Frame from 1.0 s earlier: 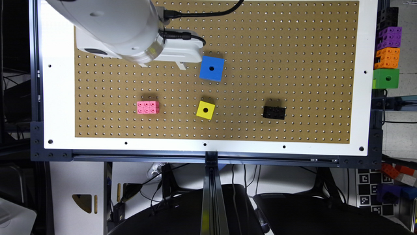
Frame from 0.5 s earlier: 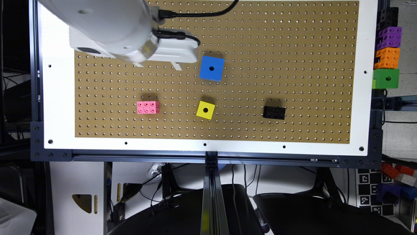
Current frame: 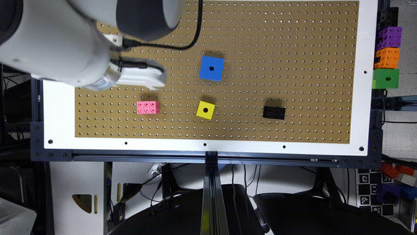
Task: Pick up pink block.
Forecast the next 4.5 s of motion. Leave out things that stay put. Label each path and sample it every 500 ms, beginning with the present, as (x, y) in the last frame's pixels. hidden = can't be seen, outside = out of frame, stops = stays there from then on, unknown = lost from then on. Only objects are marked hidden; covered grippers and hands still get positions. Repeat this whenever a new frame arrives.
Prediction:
gripper: (133, 83) (124, 90) (130, 92) (138, 102) (142, 107) (147, 106) (149, 109) (149, 109) (144, 109) (137, 108)

